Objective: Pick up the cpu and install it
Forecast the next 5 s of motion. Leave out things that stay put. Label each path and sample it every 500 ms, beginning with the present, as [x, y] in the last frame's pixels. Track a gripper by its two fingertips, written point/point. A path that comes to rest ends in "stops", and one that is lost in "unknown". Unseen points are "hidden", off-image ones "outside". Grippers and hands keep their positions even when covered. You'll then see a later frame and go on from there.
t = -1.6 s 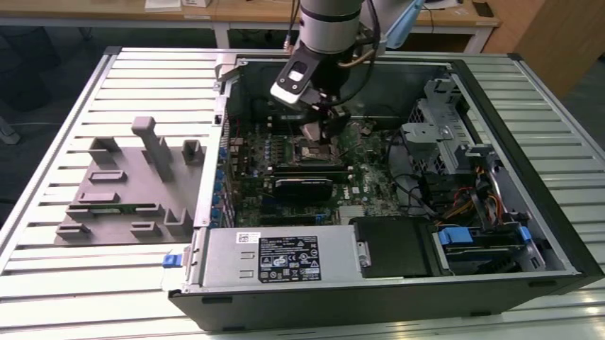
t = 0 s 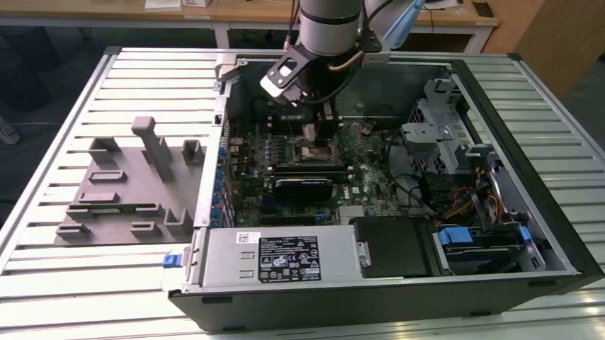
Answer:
square silver CPU: [316, 131] [316, 134] [316, 136] [316, 138] [316, 140] stops
gripper: [320, 145]/[317, 127] [319, 146]/[317, 128] [319, 148]/[317, 130] [319, 151]/[317, 133] [318, 153]/[316, 135] [318, 154]/[316, 137] stops

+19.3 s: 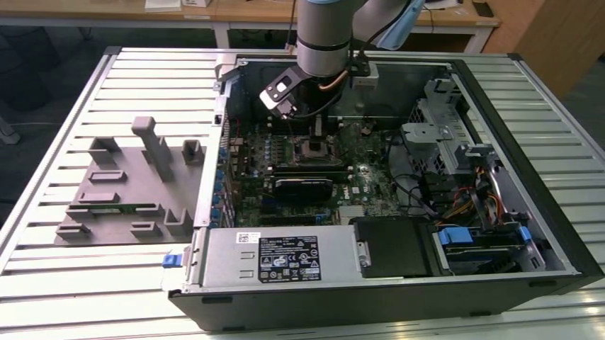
gripper: [315, 148]/[315, 147] [315, 148]/[315, 147] [315, 148]/[315, 148] [315, 148]/[315, 148] [315, 149]/[315, 149] [315, 149]/[315, 149] [315, 148]/[315, 148] [315, 144]/[315, 144] [316, 138]/[316, 138] [317, 132]/[317, 132] [317, 130]/[317, 130]

